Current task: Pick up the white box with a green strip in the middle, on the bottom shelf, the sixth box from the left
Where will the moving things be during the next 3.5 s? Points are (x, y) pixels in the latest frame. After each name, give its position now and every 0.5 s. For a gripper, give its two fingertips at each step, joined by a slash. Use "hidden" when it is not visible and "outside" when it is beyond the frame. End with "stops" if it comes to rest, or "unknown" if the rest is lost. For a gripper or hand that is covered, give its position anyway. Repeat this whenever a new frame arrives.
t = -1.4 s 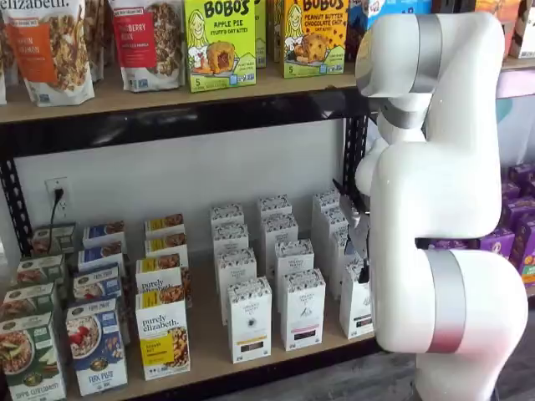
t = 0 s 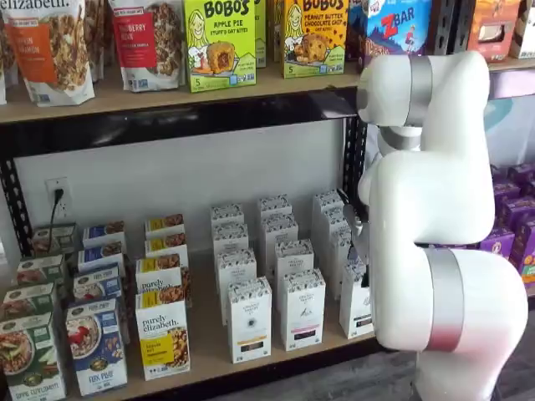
white box with green strip: (361, 299) (361, 299) (361, 299) (361, 299) (361, 299) (361, 300) (362, 308) (364, 322)
robot gripper: (370, 289)/(400, 283) (367, 294)/(393, 287) (364, 297)/(387, 289) (363, 297)/(381, 288) (362, 298)/(378, 288) (359, 298)/(377, 289) (361, 306)/(379, 297) (364, 317)/(381, 308)

